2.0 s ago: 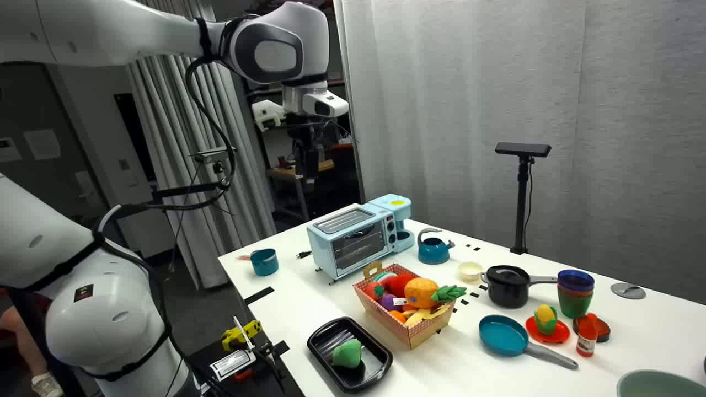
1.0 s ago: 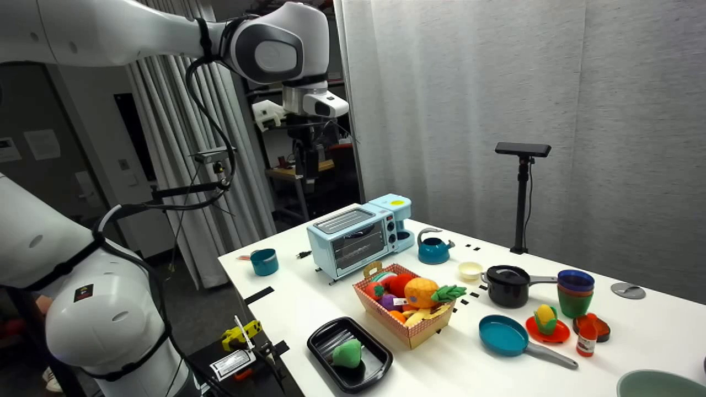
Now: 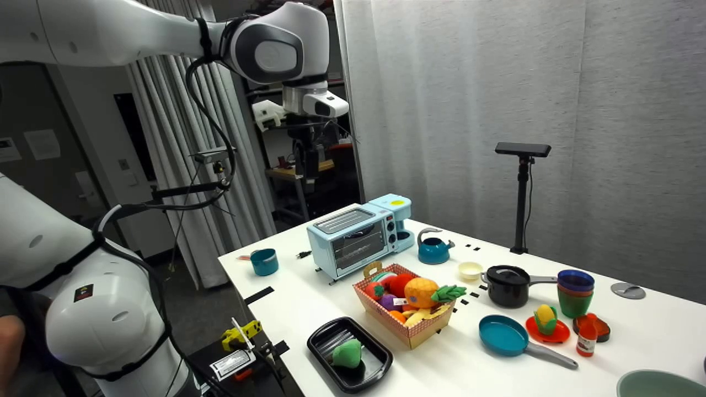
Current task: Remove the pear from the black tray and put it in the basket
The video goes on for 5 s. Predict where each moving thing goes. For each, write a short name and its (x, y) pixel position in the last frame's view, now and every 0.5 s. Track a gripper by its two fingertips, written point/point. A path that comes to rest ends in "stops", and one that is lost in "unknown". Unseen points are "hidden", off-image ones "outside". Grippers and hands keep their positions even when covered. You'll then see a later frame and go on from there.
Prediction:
gripper: (310, 191)/(302, 176) (310, 192)/(302, 176) (316, 198)/(307, 182) (334, 219)/(324, 203) (354, 242)/(342, 226) (357, 250)/(345, 233) (353, 283)/(344, 263) (348, 312)/(338, 289) (347, 315)/(338, 292) (359, 336)/(349, 312) (356, 353)/(347, 328)

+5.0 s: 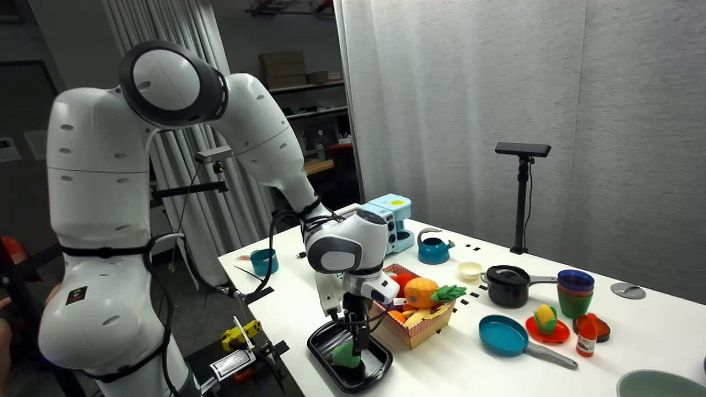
green plush pear: (347, 354) (347, 354) (347, 353) (351, 340) (356, 321) (362, 304) (379, 291) (395, 281) (398, 292) (400, 302) (402, 309)
gripper: (356, 353)/(347, 328) (354, 365)/(345, 338) (357, 363)/(351, 346) (354, 359)/(353, 354) (351, 339)/(349, 336) (368, 304)/(365, 301) (390, 281)/(387, 279) (399, 279)/(396, 277) (389, 286)/(383, 280) (388, 290)/(376, 274) (384, 291)/(372, 274)

